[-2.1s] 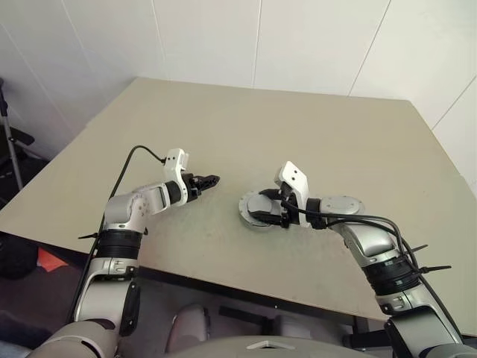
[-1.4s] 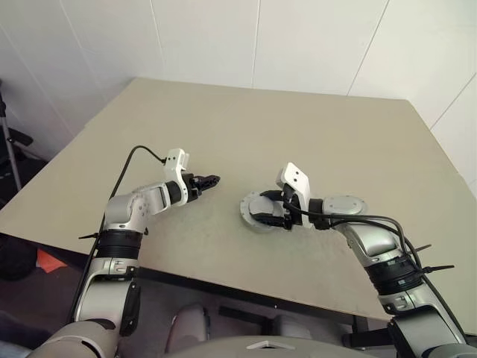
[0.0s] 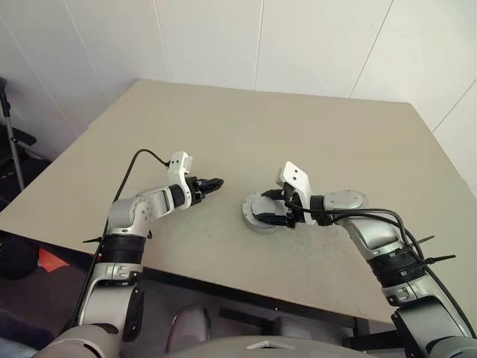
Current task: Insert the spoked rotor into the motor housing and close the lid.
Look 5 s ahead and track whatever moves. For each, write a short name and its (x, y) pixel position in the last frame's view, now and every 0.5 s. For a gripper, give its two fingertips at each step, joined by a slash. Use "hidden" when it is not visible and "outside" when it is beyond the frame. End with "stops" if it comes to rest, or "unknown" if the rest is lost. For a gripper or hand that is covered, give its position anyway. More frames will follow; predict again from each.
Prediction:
left gripper: (224, 181)/(221, 183) (224, 181)/(221, 183) (248, 175)/(245, 177) (264, 178)/(261, 180) (265, 190)/(262, 191) (266, 199)/(263, 200) (268, 198)/(265, 199) (267, 198)/(264, 199) (261, 197)/(258, 199) (256, 196)/(253, 198) (253, 193)/(250, 195)
right gripper: (253, 216)/(261, 195) (256, 217)/(263, 196) (256, 218)/(263, 196) (258, 220)/(265, 197) (263, 224)/(270, 198) (270, 219)/(279, 192) (288, 191)/(301, 179) (288, 204)/(297, 209) (273, 206)/(286, 216) (258, 207)/(271, 218) (255, 207)/(266, 217)

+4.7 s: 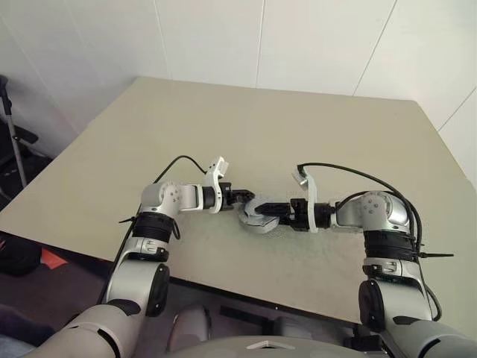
gray round lid: (259, 210) (256, 212) (253, 204) (250, 195) (241, 170) (233, 145) (234, 141) (234, 142) (233, 143) (232, 142) (216, 146)
gray cylindrical motor housing: (259, 215) (256, 215) (254, 207) (250, 197) (242, 173) (234, 149) (234, 147) (235, 147) (234, 149) (233, 147) (217, 150)
left gripper: (255, 195)/(252, 198) (251, 191)/(249, 193) (226, 179)/(224, 182) (211, 170)/(208, 173) (209, 162)/(207, 166) (207, 154)/(205, 159) (211, 150)/(213, 165) (223, 141)/(226, 161) (232, 136)/(234, 156) (234, 136)/(234, 155) (219, 141)/(218, 158)
right gripper: (254, 209)/(267, 219) (255, 207)/(266, 216) (253, 194)/(263, 206) (249, 182)/(259, 196) (243, 158)/(251, 174) (237, 133)/(242, 152) (237, 130)/(243, 150) (237, 131)/(242, 150) (235, 132)/(241, 151) (235, 131)/(241, 150) (242, 128)/(249, 147)

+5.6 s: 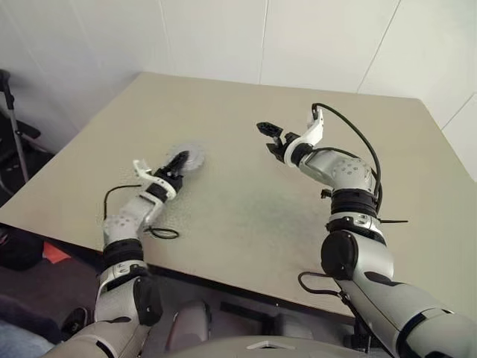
gray round lid: (186, 155) (164, 161) (151, 165) (139, 169) (148, 165) stops
gray cylindrical motor housing: (186, 158) (165, 164) (152, 168) (140, 172) (148, 169) stops
left gripper: (188, 151)/(189, 164) (162, 154)/(164, 168) (143, 154)/(146, 170) (122, 155)/(127, 173) (103, 128)/(104, 145) (209, 125)/(186, 113) (238, 176)/(220, 156) (240, 174)/(220, 155) (243, 172)/(223, 154) (243, 168)/(222, 150) (240, 165)/(220, 148)
right gripper: (256, 125)/(266, 144) (253, 127)/(263, 147) (247, 129)/(258, 149) (241, 132)/(253, 151) (238, 120)/(245, 125) (280, 134)/(300, 113) (290, 175)/(310, 158) (293, 174)/(311, 157) (296, 172)/(315, 155) (297, 169)/(316, 152) (295, 167)/(315, 151)

